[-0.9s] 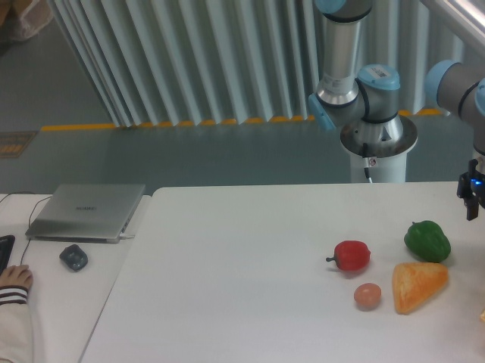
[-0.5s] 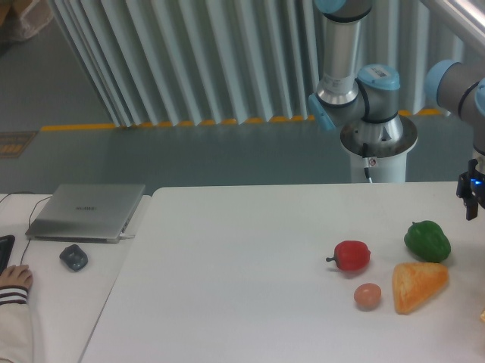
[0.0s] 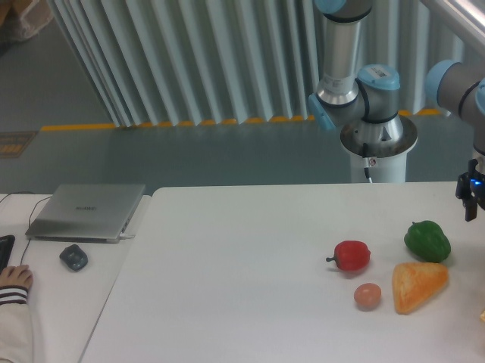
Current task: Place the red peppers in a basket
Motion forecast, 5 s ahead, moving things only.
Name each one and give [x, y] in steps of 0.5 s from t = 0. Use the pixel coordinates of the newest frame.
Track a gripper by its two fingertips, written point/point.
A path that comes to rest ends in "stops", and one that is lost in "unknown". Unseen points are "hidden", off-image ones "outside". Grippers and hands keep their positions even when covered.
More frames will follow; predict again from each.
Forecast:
red bell pepper: [351, 256] [351, 256] [351, 256] [351, 256] [351, 256] [351, 256] [351, 256] [359, 248] [369, 238] hidden hidden
gripper: outside/[474, 220] outside/[468, 225] [384, 266]/[354, 240] [368, 243]/[343, 220] [366, 252]/[341, 228] [364, 262]/[339, 238] [362, 271]/[336, 248] [355, 265]/[346, 257] [401, 236]/[390, 230] outside outside

